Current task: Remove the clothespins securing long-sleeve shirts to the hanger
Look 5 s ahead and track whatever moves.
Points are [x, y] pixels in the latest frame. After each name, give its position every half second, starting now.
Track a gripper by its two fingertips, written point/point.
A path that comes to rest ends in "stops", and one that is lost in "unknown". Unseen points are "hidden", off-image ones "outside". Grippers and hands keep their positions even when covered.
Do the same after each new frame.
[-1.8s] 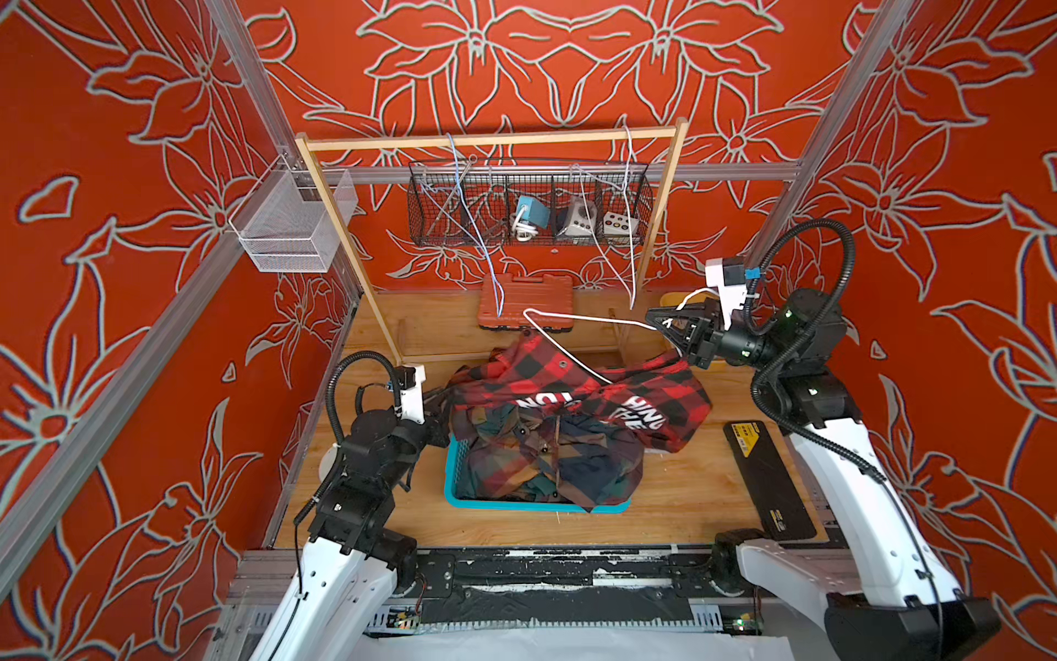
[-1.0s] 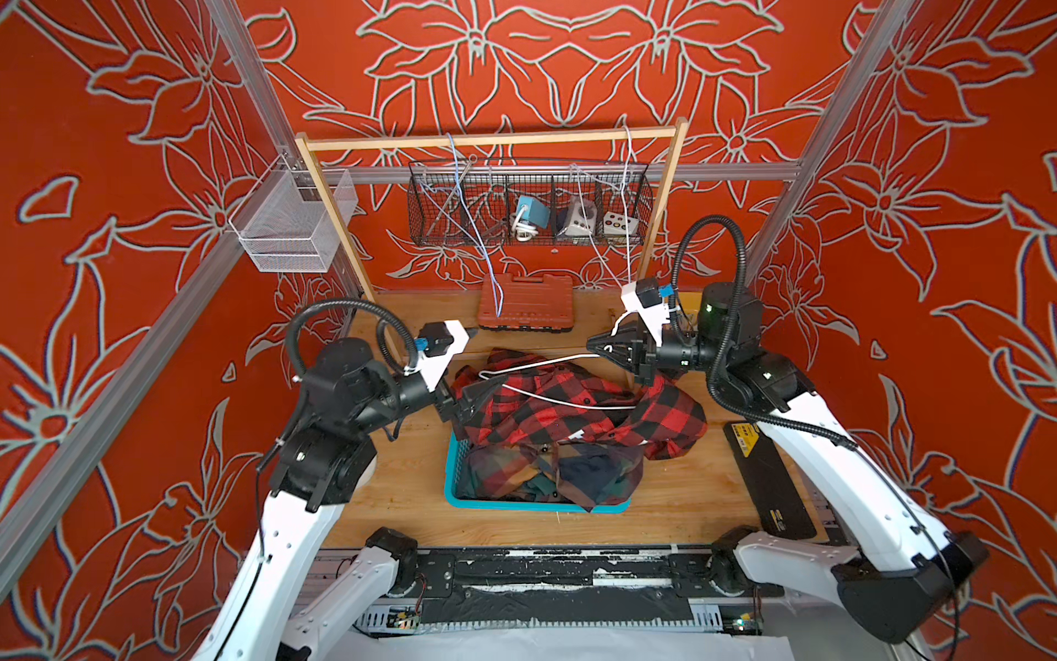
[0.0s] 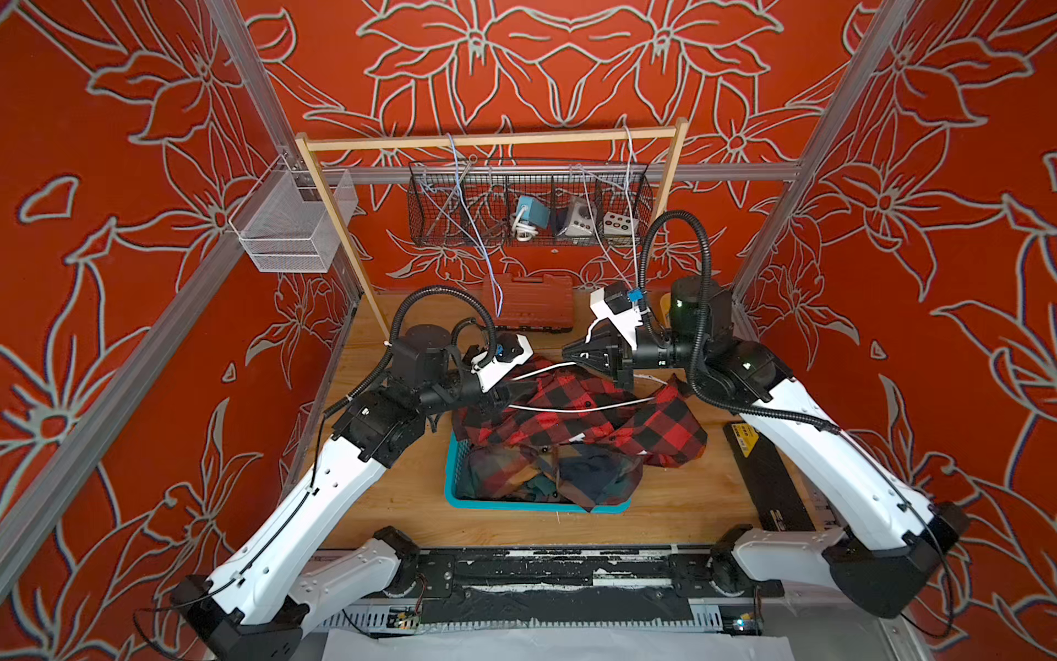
white wire hanger: [573, 382] [572, 384] [567, 378] [551, 335] [519, 304] [467, 258] [387, 238] [335, 235] [358, 223] [368, 214] [362, 215]
left gripper: [517, 383]/[522, 393] [497, 397]/[500, 405] [487, 396]/[491, 404] [472, 383]/[475, 392] [441, 366]/[444, 377] [403, 334]/[405, 353] [348, 322]/[357, 348] [320, 320]/[337, 344] [358, 306]/[371, 316] [381, 288]/[393, 289] [382, 275]/[395, 275]
right gripper: [561, 349]/[565, 357] [565, 349]/[566, 360] [593, 343]/[587, 364] [641, 330]/[630, 350] [643, 330]/[630, 349] [640, 333]/[628, 350] [638, 335]/[627, 350] [635, 336]/[625, 351] stops

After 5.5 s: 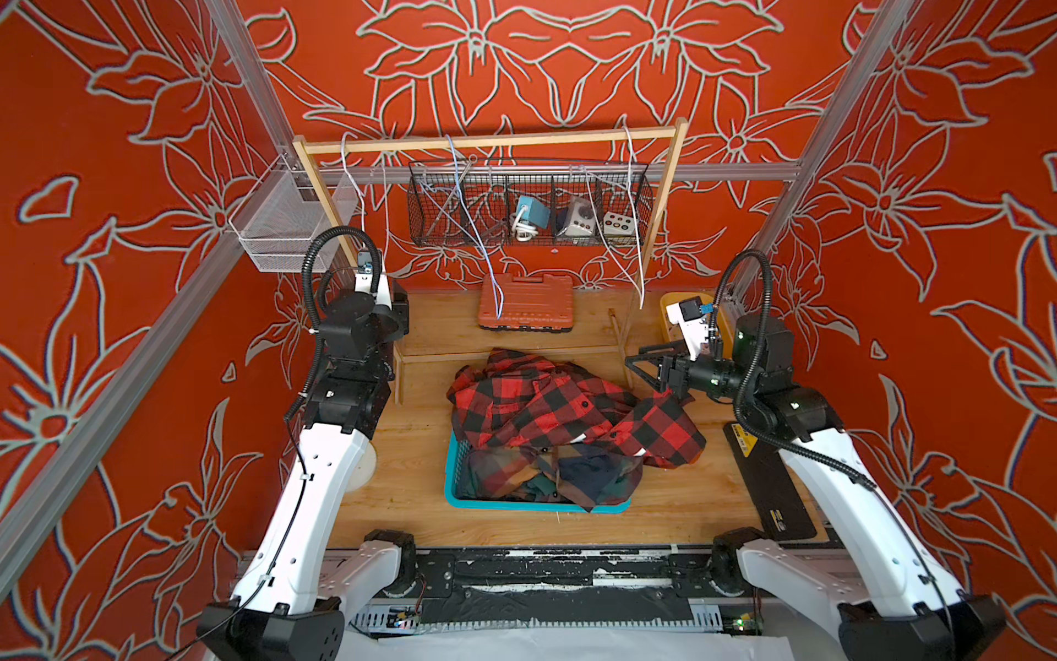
red and black plaid shirt: [576, 408] [571, 408] [566, 408] [554, 408] [543, 409] [542, 413] [542, 415] [545, 415] [545, 415] [547, 413] [538, 418]
left gripper: [380, 281]/[396, 281] [367, 289]/[403, 288] [377, 319]/[416, 314] [390, 344]/[426, 341] stops
right gripper: [637, 350]/[624, 362] [664, 416]/[659, 428] [634, 415]/[631, 423] [599, 411]/[597, 419] [518, 429]/[520, 435] [532, 458]/[536, 467] [582, 415]/[574, 433] [652, 400]/[644, 410] [640, 404]/[636, 413] [626, 389]/[624, 395] [583, 411]/[581, 418]

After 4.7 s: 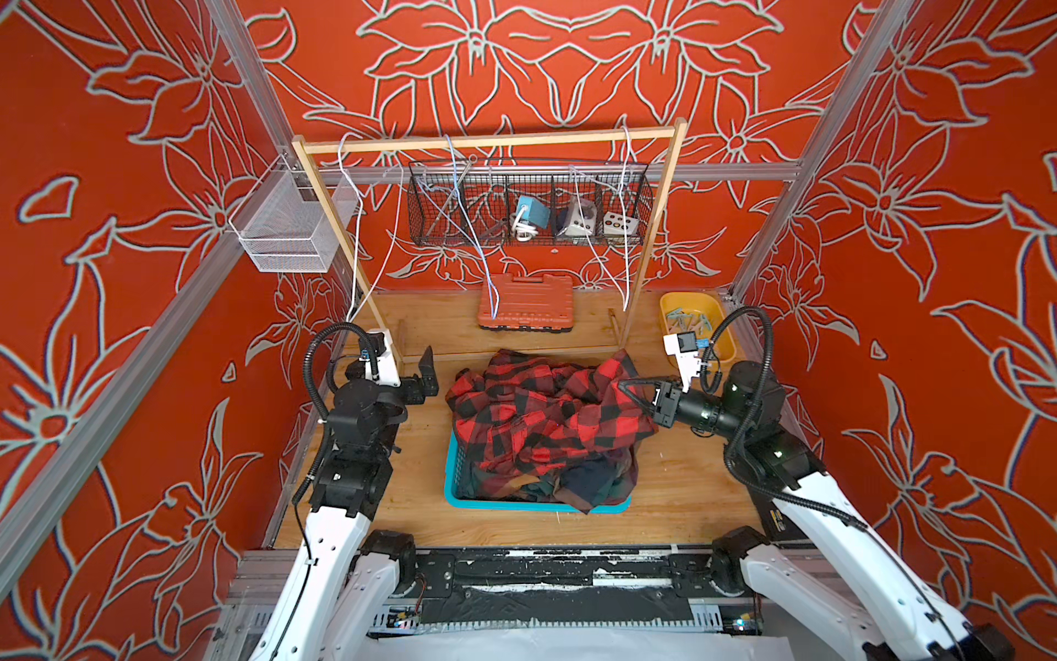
left gripper: [395, 349]/[429, 345] [392, 349]/[426, 346] [390, 351]/[424, 348] [390, 352]/[424, 350] [390, 352]/[424, 350] [390, 352]/[425, 349] [391, 353]/[426, 350] [393, 360]/[427, 357] [394, 379]/[427, 376] [401, 390]/[432, 390] [413, 397]/[442, 398]
right gripper: [621, 382]/[619, 387] [568, 421]/[568, 428] [550, 430]/[550, 441] [582, 415]/[578, 431] [630, 405]/[625, 417] [627, 399]/[625, 407] [616, 406]/[614, 414] [591, 430]/[592, 439] [632, 422]/[611, 439] [674, 402]/[644, 421] [679, 399]/[661, 414]

